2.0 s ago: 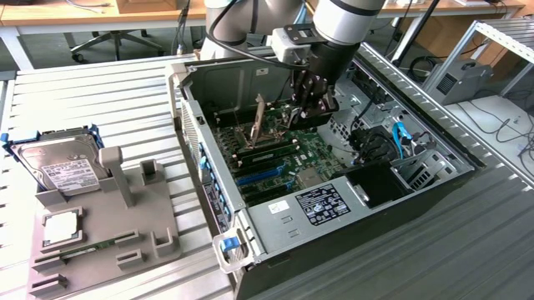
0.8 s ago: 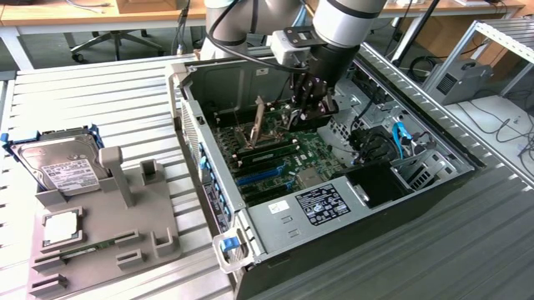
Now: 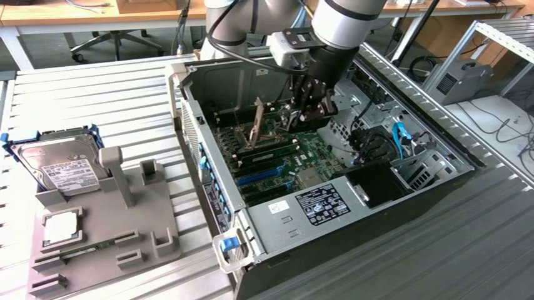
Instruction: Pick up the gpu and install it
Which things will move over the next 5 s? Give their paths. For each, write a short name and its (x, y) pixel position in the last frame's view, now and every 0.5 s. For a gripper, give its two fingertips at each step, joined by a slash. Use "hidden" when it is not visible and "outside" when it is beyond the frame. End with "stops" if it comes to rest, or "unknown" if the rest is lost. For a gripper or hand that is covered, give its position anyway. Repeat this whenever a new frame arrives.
graphics card with metal bracket: (292, 122) (291, 122) (290, 123) (290, 123) (289, 124) (288, 125) (287, 126) (286, 126) stops
gripper: (295, 115)/(298, 123) (294, 116)/(298, 124) (293, 116)/(297, 124) (292, 117)/(296, 125) (291, 118)/(295, 126) (290, 119)/(294, 126) (289, 119)/(293, 127) (288, 120)/(292, 128) (287, 121)/(291, 129) stops

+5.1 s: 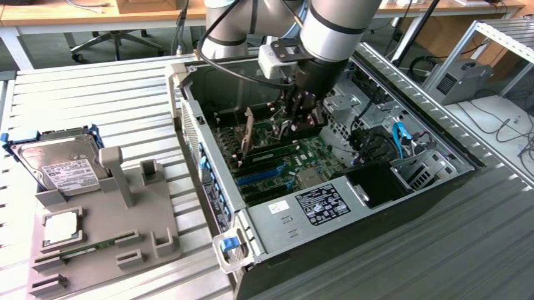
graphics card with metal bracket: (284, 130) (284, 131) (285, 133) (287, 143) (288, 149) (288, 151) (287, 152) stops
gripper: (287, 124)/(290, 132) (287, 126)/(291, 134) (287, 127)/(291, 135) (288, 136)/(292, 144) (290, 143)/(294, 151) (289, 145)/(293, 153) stops

